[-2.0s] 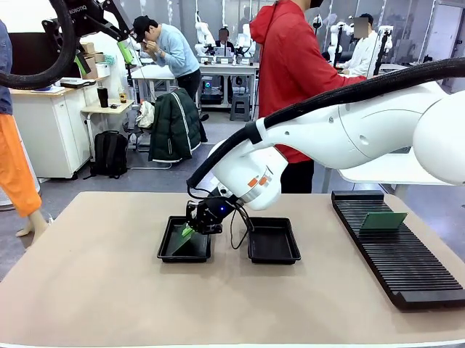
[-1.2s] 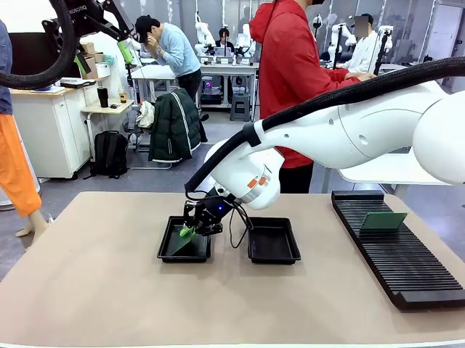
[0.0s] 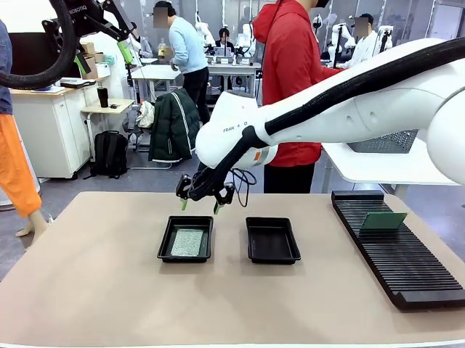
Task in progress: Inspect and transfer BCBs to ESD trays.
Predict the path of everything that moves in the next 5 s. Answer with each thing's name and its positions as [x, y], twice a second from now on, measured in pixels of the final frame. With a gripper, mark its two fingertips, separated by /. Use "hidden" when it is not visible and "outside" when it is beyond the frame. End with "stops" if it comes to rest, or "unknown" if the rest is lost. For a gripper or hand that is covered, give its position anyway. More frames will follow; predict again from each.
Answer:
robot's left gripper: [128, 62]/[90, 73] [128, 62]/[90, 73] [128, 62]/[90, 73] [128, 62]/[90, 73] [128, 62]/[90, 73] [130, 65]/[92, 76] [149, 102]/[111, 111] [162, 142]/[123, 151] [169, 171]/[132, 178] [167, 188]/[134, 191] [172, 203]/[141, 202]
robot's right gripper: [213, 212]/[184, 207] [225, 207]/[194, 205] [225, 207]/[195, 205] [225, 207]/[194, 205] [225, 207]/[194, 205] [225, 207]/[195, 205] [233, 198]/[204, 189] [239, 200]/[213, 185] [242, 203]/[218, 184] [247, 207]/[225, 185] [246, 206]/[224, 185]

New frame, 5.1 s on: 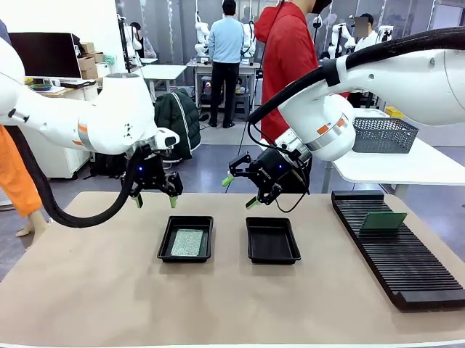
robot's left gripper: [173, 205]/[142, 205] [179, 220]/[149, 219] [183, 233]/[154, 232] [181, 239]/[152, 239] [181, 239]/[152, 239] [180, 240]/[154, 240] [173, 237]/[154, 237] [170, 238]/[157, 238] [167, 239]/[161, 239] [165, 240]/[164, 240] [166, 239]/[165, 239]

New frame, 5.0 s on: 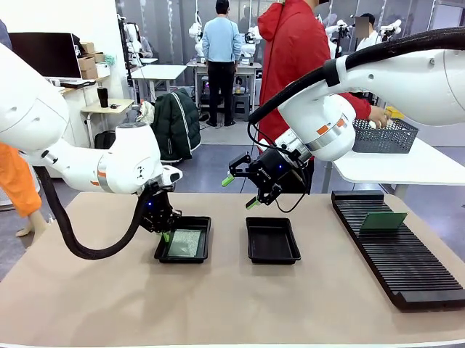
green circuit board: [185, 243] [181, 236] [161, 234] [134, 238] [111, 242] [101, 247] [100, 249] stops
black plastic tray: [184, 240] [180, 232] [160, 230] [131, 234] [106, 238] [96, 243] [96, 246] stops
robot's left gripper: [166, 239]/[165, 239] [164, 232]/[163, 233] [151, 225]/[150, 225] [121, 231]/[120, 231] [89, 238]/[88, 239] [81, 243]/[80, 243] [81, 247]/[80, 247] [82, 246]/[79, 247] [87, 242]/[71, 245] [83, 231]/[56, 235] [74, 216]/[41, 218]

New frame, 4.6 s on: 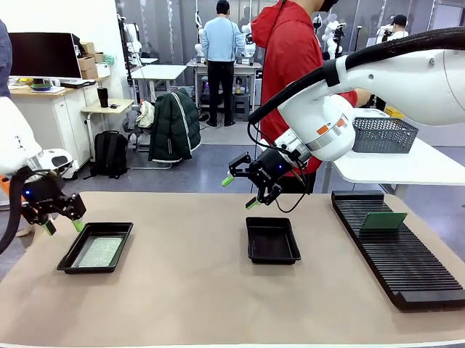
robot's left gripper: [82, 228]/[51, 232] [72, 212]/[39, 213] [66, 201]/[32, 200] stops
robot's right gripper: [245, 206]/[224, 185] [245, 206]/[224, 185] [245, 206]/[224, 185] [245, 206]/[224, 185] [245, 206]/[224, 185] [245, 206]/[224, 185] [245, 206]/[224, 185] [273, 186]/[250, 171] [331, 141]/[317, 135] [370, 116]/[371, 121] [402, 99]/[418, 112]

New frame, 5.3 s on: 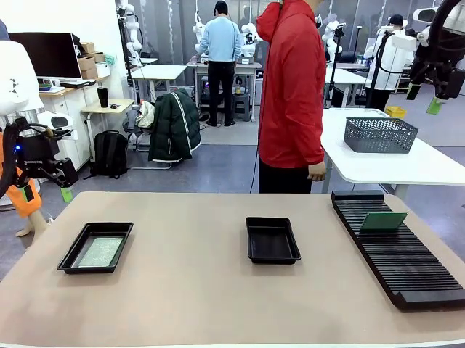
robot's right gripper: [410, 100]/[430, 113] [410, 100]/[431, 113] [410, 100]/[431, 113] [407, 106]/[427, 121] [405, 137]/[423, 155] [401, 167]/[419, 186] [393, 184]/[411, 204] [384, 196]/[400, 216] [379, 204]/[393, 225] [381, 207]/[393, 228] [381, 208]/[393, 229]

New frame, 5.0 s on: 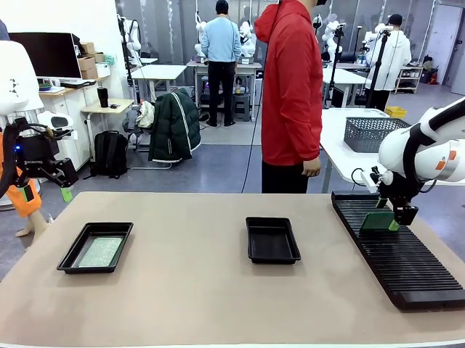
green circuit board: [383, 222] [383, 222] [382, 221] [383, 219] [383, 213] [393, 185] [408, 148] [414, 130] [414, 129] [414, 129] [411, 135]
robot's right gripper: [381, 208]/[393, 229] [380, 210]/[389, 226] [383, 215]/[387, 222] [386, 219]/[386, 219] [386, 218]/[386, 218] [393, 188]/[393, 189] [412, 146]/[412, 147] [416, 127]/[417, 127] [416, 128]/[417, 128] [416, 128]/[417, 128] [414, 135]/[415, 136]

